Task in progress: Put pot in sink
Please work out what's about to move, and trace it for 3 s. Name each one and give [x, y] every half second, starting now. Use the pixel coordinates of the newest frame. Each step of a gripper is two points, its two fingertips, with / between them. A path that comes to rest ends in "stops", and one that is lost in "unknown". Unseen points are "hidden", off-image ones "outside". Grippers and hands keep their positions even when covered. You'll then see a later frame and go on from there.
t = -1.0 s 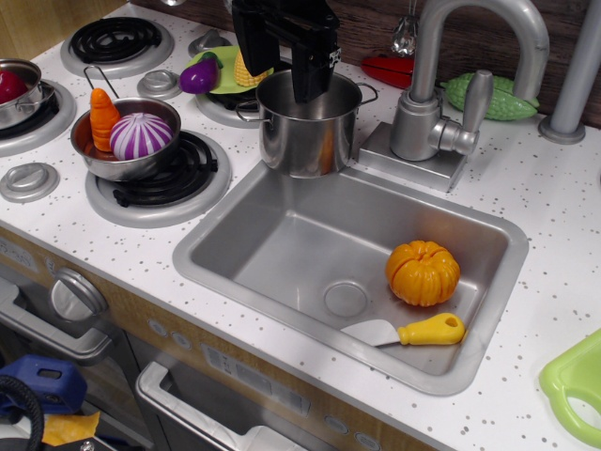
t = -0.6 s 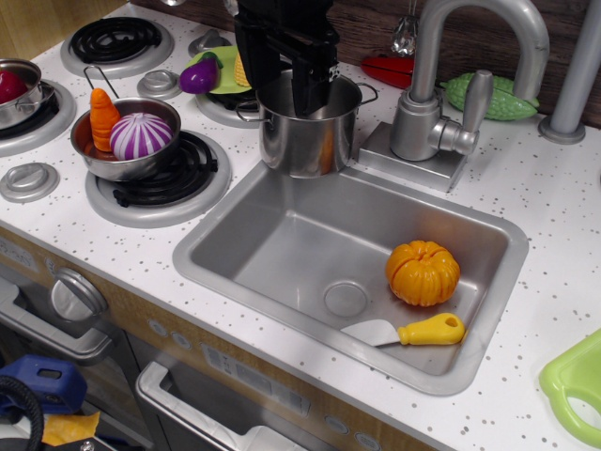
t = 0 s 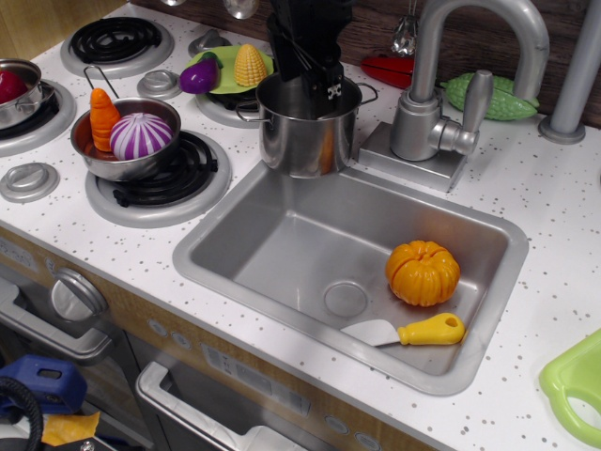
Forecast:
steel pot with two handles: [308, 122] [308, 122] [306, 123] [296, 139] [282, 163] [296, 215] [307, 257]
black robot gripper: [288, 83]/[320, 117] [295, 115]/[324, 149] [302, 143]/[319, 170] [309, 166]/[317, 175] [315, 188]/[324, 194] [332, 231]/[341, 237] [341, 260]/[350, 266]

